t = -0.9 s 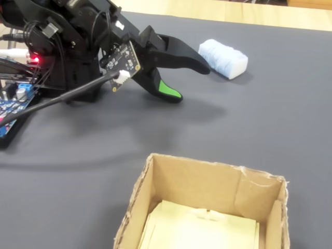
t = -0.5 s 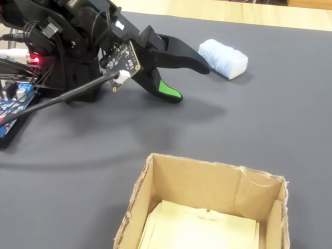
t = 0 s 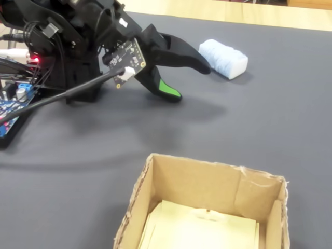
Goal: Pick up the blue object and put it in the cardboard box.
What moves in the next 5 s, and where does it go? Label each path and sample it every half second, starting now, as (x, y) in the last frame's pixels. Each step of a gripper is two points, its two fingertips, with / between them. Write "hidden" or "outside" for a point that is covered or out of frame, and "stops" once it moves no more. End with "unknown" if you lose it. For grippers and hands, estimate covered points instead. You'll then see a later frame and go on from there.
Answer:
light blue yarn-wrapped block: (223, 59) (223, 59) (223, 59) (223, 60) (223, 62) (226, 62) (231, 63) (233, 77) (224, 121) (209, 166) (194, 194)
gripper: (202, 79)/(182, 95) (206, 72)/(184, 89) (234, 55)/(213, 73) (233, 37)/(216, 54) (217, 57)/(209, 65) (246, 44)/(234, 54) (253, 49)/(238, 61) (250, 67)/(241, 74) (251, 128)/(247, 129) (233, 168)/(232, 165) (260, 141)/(244, 151)

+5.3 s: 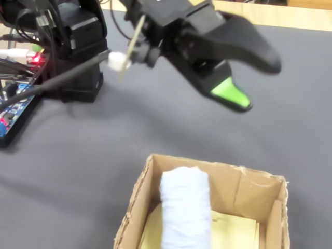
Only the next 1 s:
gripper: (287, 72)/(260, 98) (266, 29)/(242, 60) (218, 67)/(197, 88)

